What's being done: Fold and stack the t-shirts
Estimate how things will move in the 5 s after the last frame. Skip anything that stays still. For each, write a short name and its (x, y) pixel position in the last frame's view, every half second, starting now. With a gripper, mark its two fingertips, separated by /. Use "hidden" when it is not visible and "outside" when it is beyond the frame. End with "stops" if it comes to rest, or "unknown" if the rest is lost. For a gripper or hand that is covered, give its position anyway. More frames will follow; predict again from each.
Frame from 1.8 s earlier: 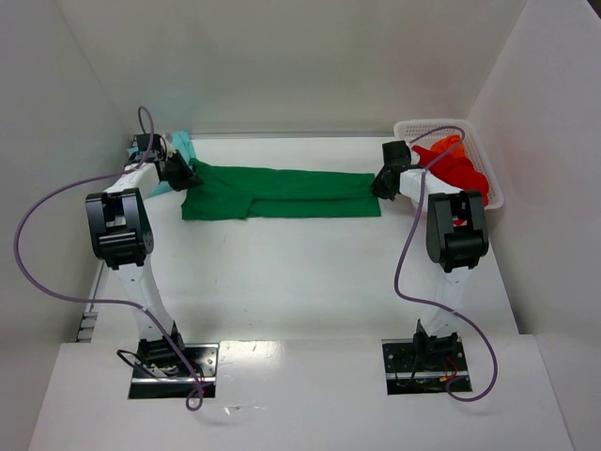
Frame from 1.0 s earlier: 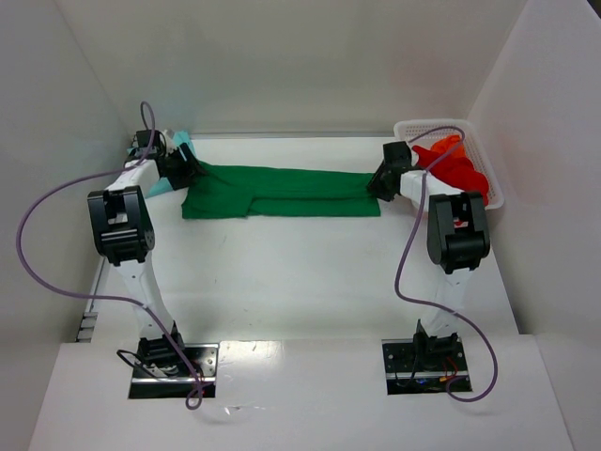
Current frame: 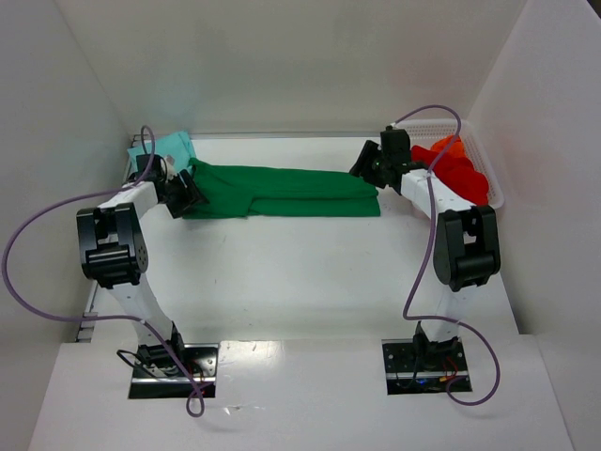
robot's left gripper: (194, 211)/(208, 201) (197, 202)/(202, 199) (204, 184)/(204, 184) (215, 166)/(215, 166) (224, 161)/(224, 161) (214, 156)/(214, 156) (213, 166)/(221, 157) (193, 144)/(211, 133) (227, 198)/(245, 187) (234, 202)/(248, 191) (240, 183)/(243, 181)

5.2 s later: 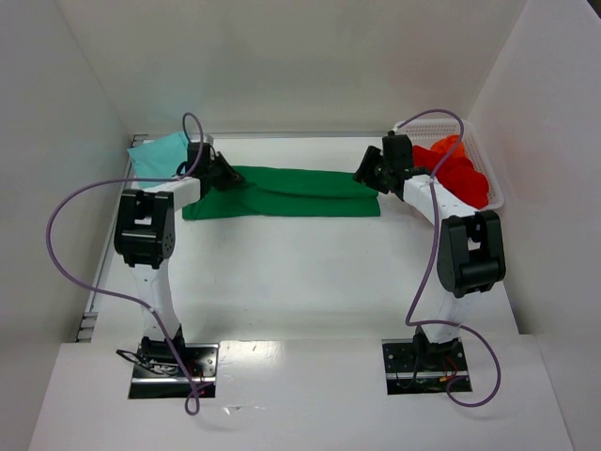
robot's left gripper: (244, 178)/(244, 178) (239, 168)/(239, 168) (241, 169)/(252, 158) (226, 150)/(243, 141) (223, 191)/(241, 179) (224, 198)/(242, 186) (226, 204)/(243, 191) (224, 202)/(243, 188) (214, 190)/(230, 170) (207, 187)/(222, 166) (206, 192)/(222, 171)
robot's right gripper: (354, 178)/(368, 184) (354, 179)/(369, 186) (354, 182)/(369, 188) (349, 186)/(363, 190) (338, 204)/(349, 207) (337, 195)/(349, 197) (337, 188)/(350, 190) (337, 175)/(362, 176) (335, 183)/(356, 165) (337, 200)/(354, 181) (319, 208)/(333, 186)

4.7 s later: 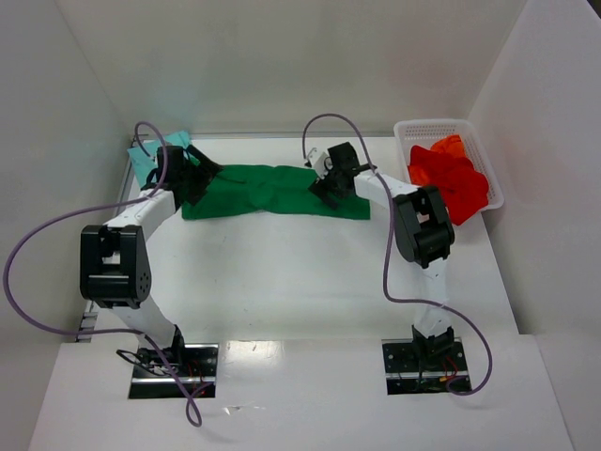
green t-shirt: (273, 191) (267, 206) (262, 227) (265, 243) (278, 242) (293, 236) (300, 235) stops
robot's left gripper: (206, 190)/(222, 168) (203, 194)/(220, 172) (196, 195)/(213, 175) (210, 200)/(230, 184) (240, 193)/(263, 182) (276, 175)/(299, 170) (281, 157)/(305, 155) (239, 124)/(270, 121) (209, 190)/(239, 185) (231, 203)/(257, 199) (241, 212)/(265, 207)
robot's right gripper: (328, 203)/(343, 182) (312, 223)/(326, 200) (287, 263)/(303, 240) (293, 297)/(311, 274) (288, 300)/(306, 278) (289, 301)/(307, 279) (304, 243)/(330, 230) (309, 183)/(337, 177) (311, 183)/(334, 179) (303, 175)/(321, 173) (309, 177)/(313, 177)

